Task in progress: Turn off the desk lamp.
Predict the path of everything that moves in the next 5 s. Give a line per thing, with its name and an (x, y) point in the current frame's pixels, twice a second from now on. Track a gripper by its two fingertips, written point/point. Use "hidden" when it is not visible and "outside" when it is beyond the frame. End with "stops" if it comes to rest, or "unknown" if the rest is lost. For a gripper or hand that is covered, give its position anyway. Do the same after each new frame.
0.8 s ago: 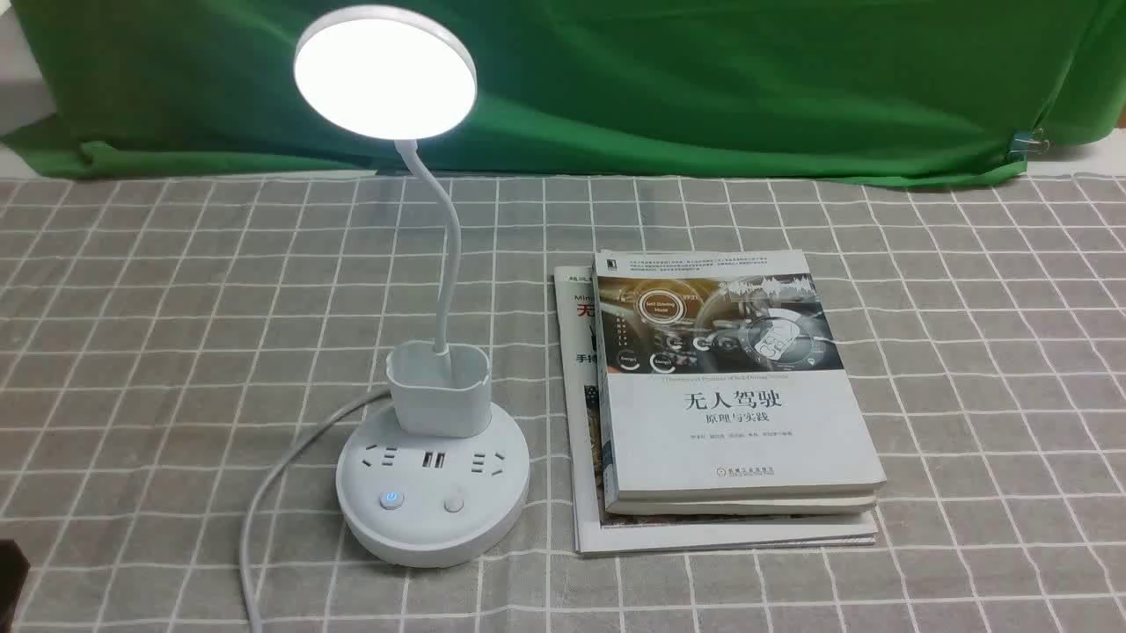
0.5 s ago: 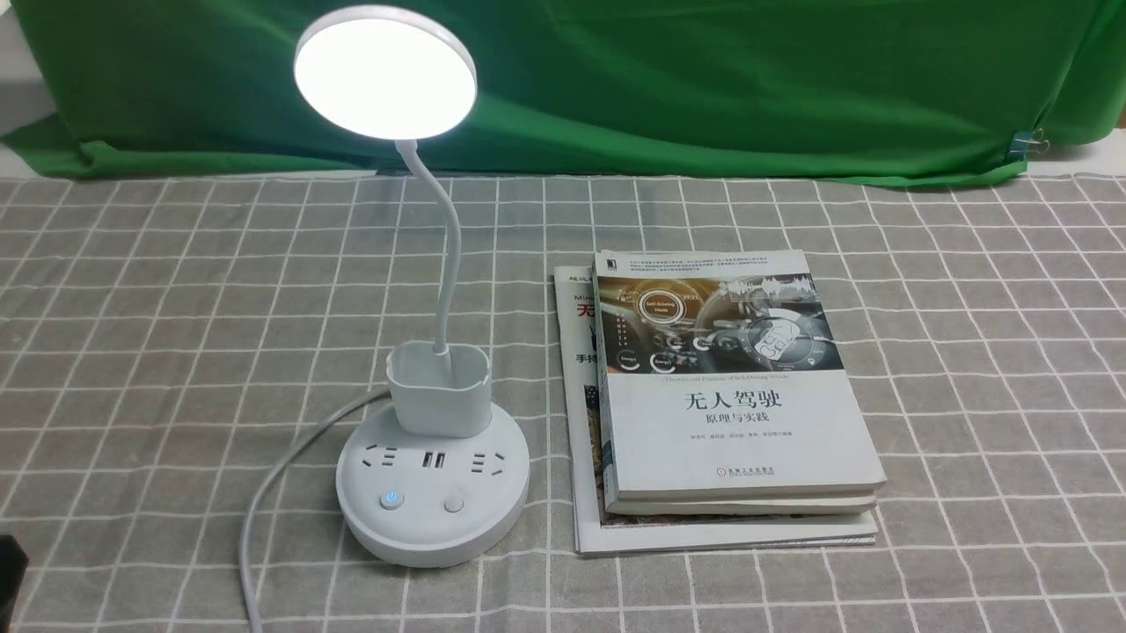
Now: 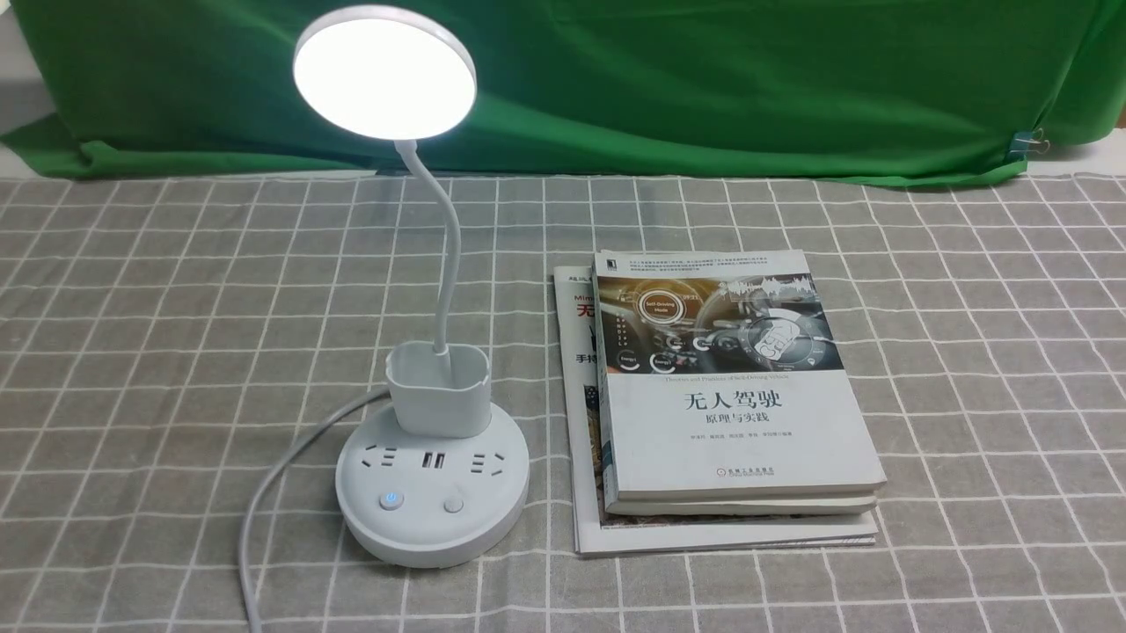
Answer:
robot's left gripper: outside (14, 449)/(14, 449) (273, 547)/(273, 547) (479, 509)/(479, 509) (478, 514)/(478, 514) (472, 482)/(472, 482) (468, 505)/(468, 505) (474, 476)/(474, 476) (471, 504)/(471, 504) (469, 480)/(469, 480) (427, 522)/(427, 522)

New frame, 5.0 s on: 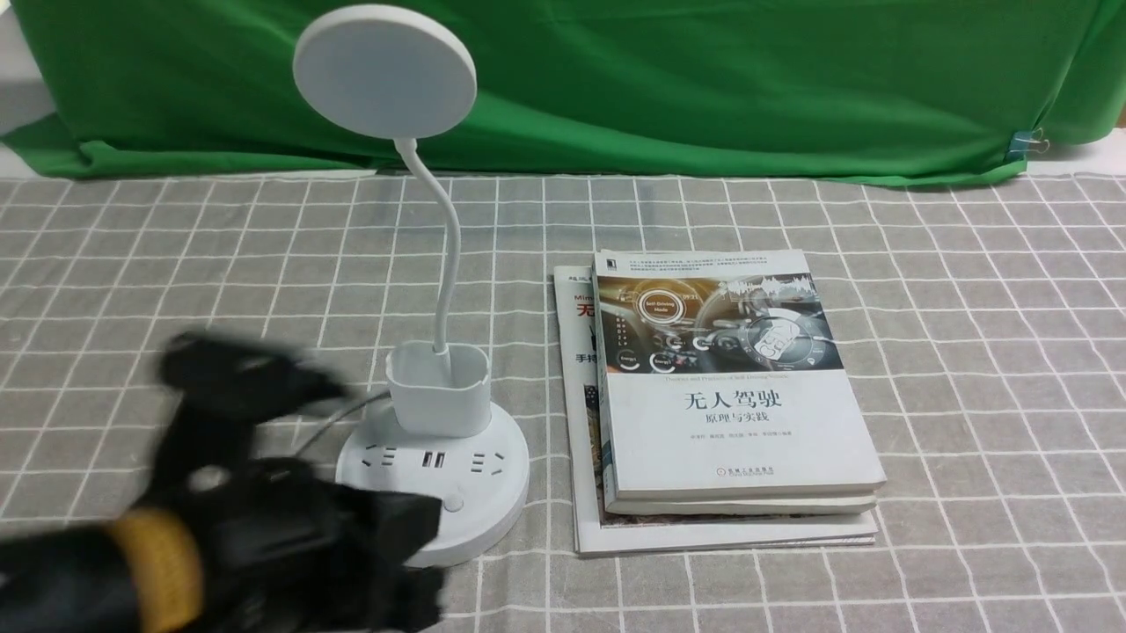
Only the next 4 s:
robot's left gripper: (427, 522)/(427, 522) (381, 557)/(381, 557) (292, 551)/(292, 551) outside outside stops

